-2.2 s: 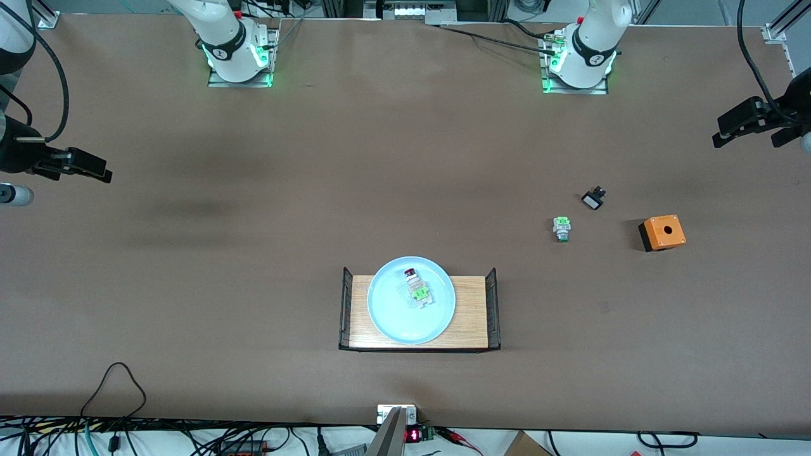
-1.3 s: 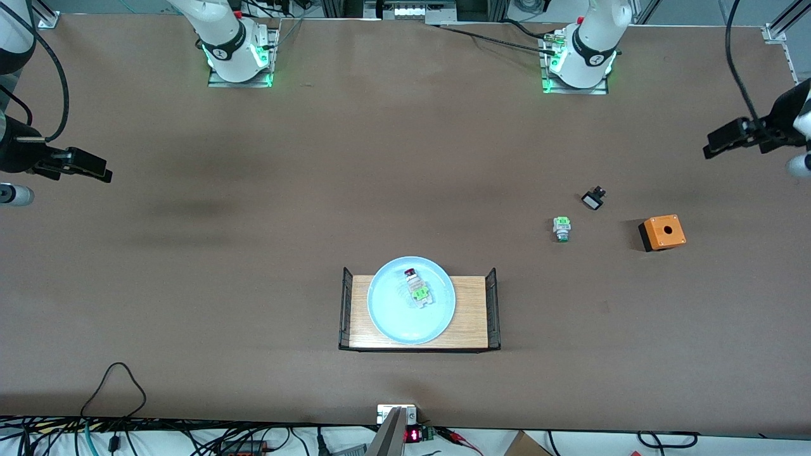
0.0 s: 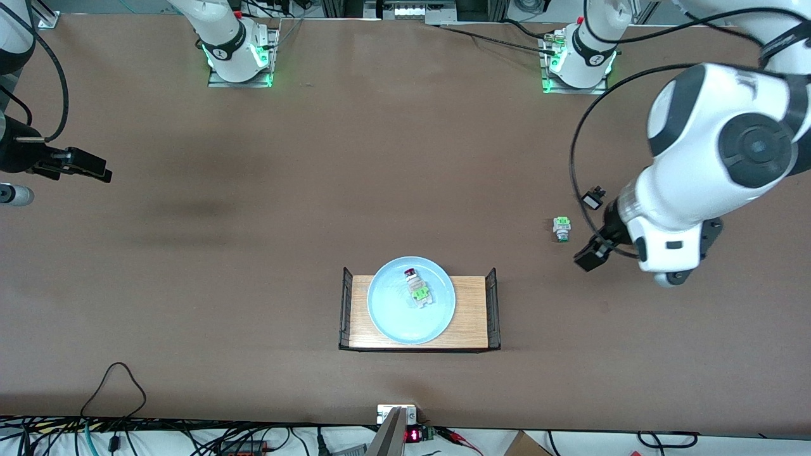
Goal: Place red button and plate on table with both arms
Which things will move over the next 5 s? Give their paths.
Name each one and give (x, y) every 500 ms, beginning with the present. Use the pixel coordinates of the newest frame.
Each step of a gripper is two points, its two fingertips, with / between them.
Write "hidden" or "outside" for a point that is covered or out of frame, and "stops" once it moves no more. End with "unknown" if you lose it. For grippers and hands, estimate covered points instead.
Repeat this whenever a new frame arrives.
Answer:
red button with white and green body: (418, 288) (418, 288) (418, 288) (418, 288) (418, 288) (418, 288) (418, 288) (419, 288) (422, 289) (433, 291) (478, 297)
robot's left gripper: (579, 258)/(607, 223) (535, 287)/(554, 247) (492, 292)/(508, 253) (445, 287)/(472, 257) (418, 286)/(451, 261) (404, 291)/(438, 270) (403, 299)/(437, 279) (408, 301)/(429, 287) (412, 300)/(427, 290) (423, 300)/(438, 289) (467, 307)/(483, 294)
robot's right gripper: (61, 175)/(108, 178) (60, 175)/(107, 178) (51, 176)/(100, 178) (51, 176)/(99, 178) (52, 176)/(100, 178) (51, 176)/(100, 178) (53, 176)/(100, 179) (53, 176)/(101, 179) (57, 173)/(104, 179) (67, 173)/(113, 180) (105, 169)/(147, 182)

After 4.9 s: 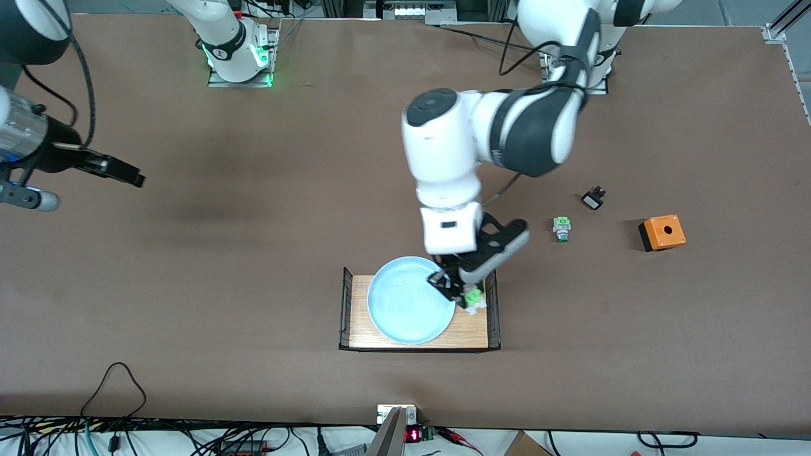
red button with white and green body: (470, 295) (523, 309) hidden hidden (627, 298) stops
robot's left gripper: (460, 305)/(476, 292) (545, 320)/(561, 308) (585, 314)/(603, 307) (608, 304)/(627, 301) (620, 308)/(638, 307) (615, 308)/(630, 307) (617, 310)/(632, 308) (613, 309)/(643, 307) (622, 305)/(658, 302) (652, 280)/(693, 278) (672, 254)/(716, 254)
robot's right gripper: (96, 170)/(139, 182) (186, 161)/(218, 185) (283, 181)/(314, 204) (319, 195)/(346, 220) (353, 209)/(372, 239) (361, 229)/(377, 260) (366, 245)/(380, 275) (372, 248)/(385, 274) (375, 253)/(384, 272) (377, 258)/(383, 269) (381, 261)/(383, 266)

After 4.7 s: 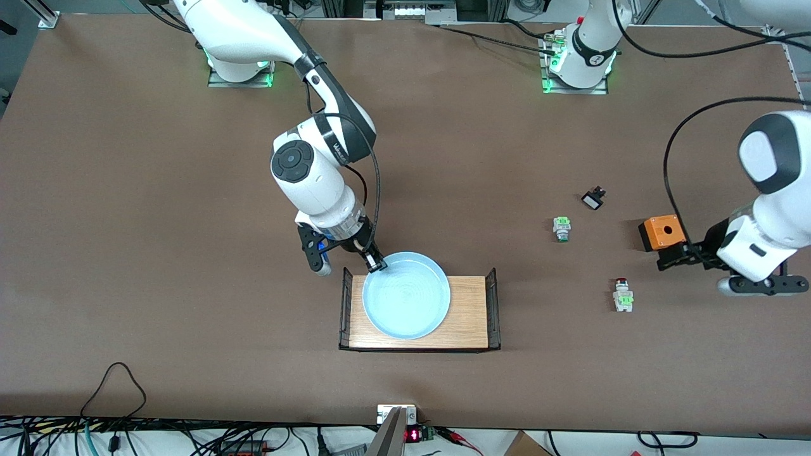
light blue plate: (407, 295) (408, 297) (401, 301) (412, 294) (424, 285) (405, 284) (381, 284) (335, 276) (283, 254) (241, 226) (225, 208)
robot's left gripper: (661, 266)/(703, 266) (683, 247)/(727, 247) (710, 208)/(757, 208) (723, 162)/(776, 165) (717, 152)/(772, 157) (712, 150)/(767, 156) (706, 149)/(761, 154) (708, 149)/(762, 153) (702, 151)/(756, 152) stops
robot's right gripper: (379, 260)/(382, 268) (382, 262)/(383, 265) (382, 262)/(383, 265) (383, 263)/(383, 264) (402, 249)/(402, 250) (398, 233)/(398, 234) (358, 237)/(358, 237) (315, 241)/(315, 242) (236, 228)/(236, 229) (198, 208)/(199, 209) (184, 196)/(184, 196)

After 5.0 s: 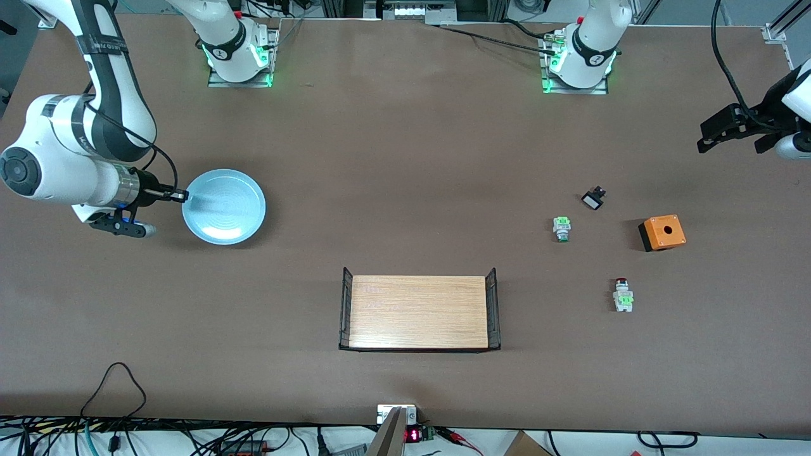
robot's right gripper: (184, 195)/(184, 195) (186, 190)/(187, 190) (185, 188)/(189, 188) (172, 196)/(198, 197) (164, 198)/(198, 201) (125, 196)/(165, 200) (67, 190)/(114, 198) (45, 175)/(95, 184) (49, 177)/(98, 185) (52, 167)/(101, 174) (41, 167)/(91, 174)

